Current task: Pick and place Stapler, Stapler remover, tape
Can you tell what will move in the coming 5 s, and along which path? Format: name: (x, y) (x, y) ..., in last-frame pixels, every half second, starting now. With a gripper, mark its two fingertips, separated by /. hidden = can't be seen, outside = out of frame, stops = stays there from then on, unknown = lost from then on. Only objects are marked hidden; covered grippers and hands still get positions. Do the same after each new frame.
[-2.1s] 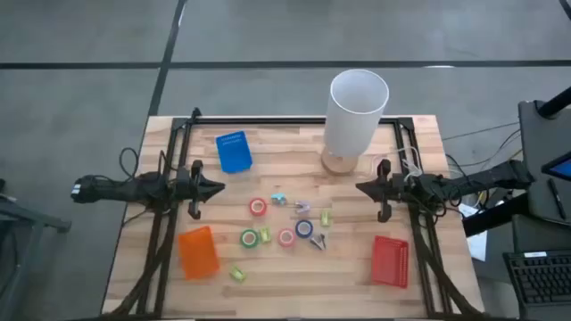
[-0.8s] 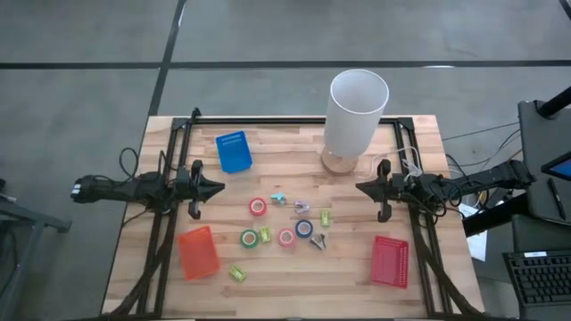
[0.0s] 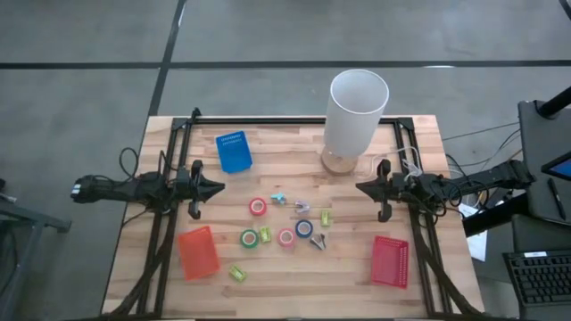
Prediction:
light green mini stapler: (326, 218) (326, 218) (326, 218) (326, 218) (326, 218) (326, 218) (326, 218) (326, 218) (326, 218) (335, 220) (357, 231)
robot's right gripper: (356, 186)/(356, 186) (357, 195)/(356, 195) (351, 210)/(350, 202) (350, 209)/(350, 191) (350, 211)/(351, 194) (340, 218)/(341, 200) (329, 228)/(328, 209) (326, 230)/(325, 212) (326, 226)/(325, 214) (331, 225)/(331, 212) (358, 238)/(355, 225)

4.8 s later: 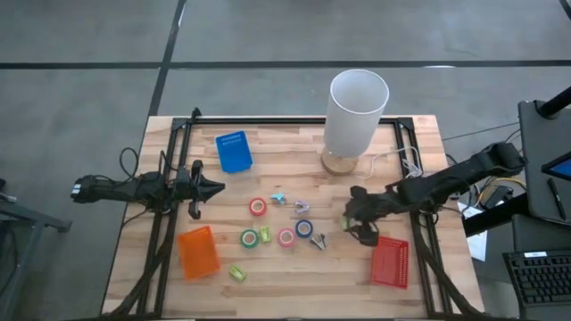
light green mini stapler: (345, 223) (376, 243) (383, 252) (390, 260) (393, 263) stops
robot's right gripper: (346, 230)/(344, 218) (377, 251)/(376, 239) (393, 267)/(394, 255) (394, 269)/(395, 256) (393, 269)/(395, 256) (396, 274)/(398, 254) (395, 272)/(396, 253) (382, 259)/(382, 239) (357, 222)/(358, 212) (347, 188)/(347, 188) (358, 189)/(358, 189)

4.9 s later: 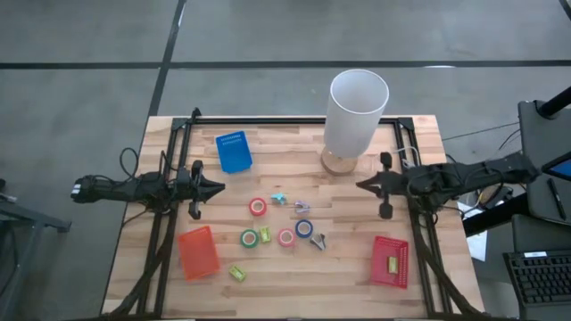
robot's left gripper: (225, 187)/(225, 189) (225, 187)/(225, 189) (225, 187)/(225, 189) (225, 187)/(225, 189) (225, 186)/(225, 188) (220, 173)/(220, 174) (235, 184)/(237, 190) (247, 185)/(252, 194) (251, 188)/(258, 197) (252, 190)/(259, 198) (257, 192)/(264, 201)

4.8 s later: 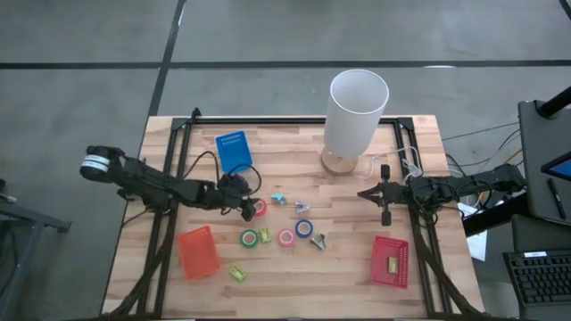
red tape roll: (258, 207) (257, 207) (257, 208) (257, 207) (256, 207) (256, 206) (247, 185) (237, 164) (233, 155) stops
robot's left gripper: (253, 191)/(260, 200) (259, 193)/(266, 202) (257, 194)/(264, 203) (251, 192)/(258, 202) (251, 195)/(257, 205) (255, 198)/(256, 200) (250, 180)/(252, 182) (230, 153)/(232, 154) (226, 149)/(228, 150) stops

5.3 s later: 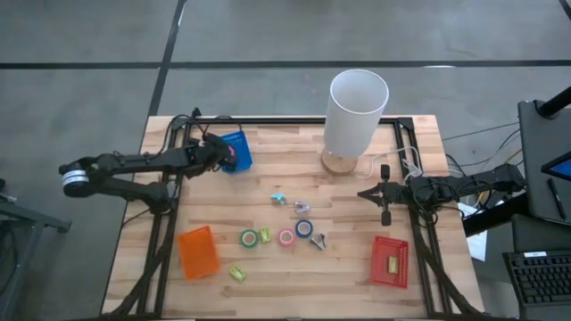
robot's left gripper: (221, 147)/(224, 148) (223, 149)/(225, 150) (223, 148)/(229, 150) (228, 145)/(236, 149) (245, 179)/(251, 186) (251, 203)/(256, 212) (258, 216)/(261, 225) (258, 226)/(261, 236) (257, 233)/(259, 242) (256, 235)/(258, 245) (254, 239)/(256, 249)

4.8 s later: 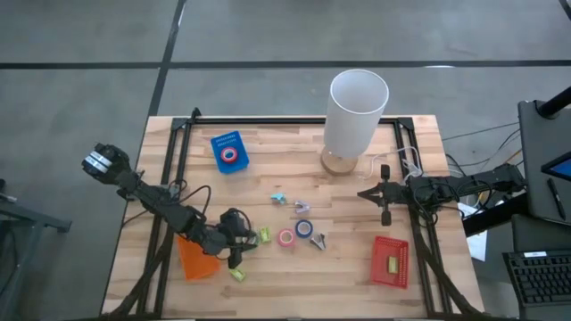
green tape roll: (249, 238) (249, 238) (249, 238) (249, 238) (249, 238) (248, 239) (248, 238) (250, 232) (245, 189) (232, 153) (227, 144)
robot's left gripper: (256, 238)/(257, 247) (250, 236)/(252, 246) (246, 231)/(250, 240) (248, 231)/(252, 239) (248, 229)/(252, 238) (249, 229)/(252, 238) (247, 230)/(250, 237) (251, 223)/(251, 226) (242, 179)/(244, 181) (225, 147)/(228, 148) (222, 142)/(225, 143)

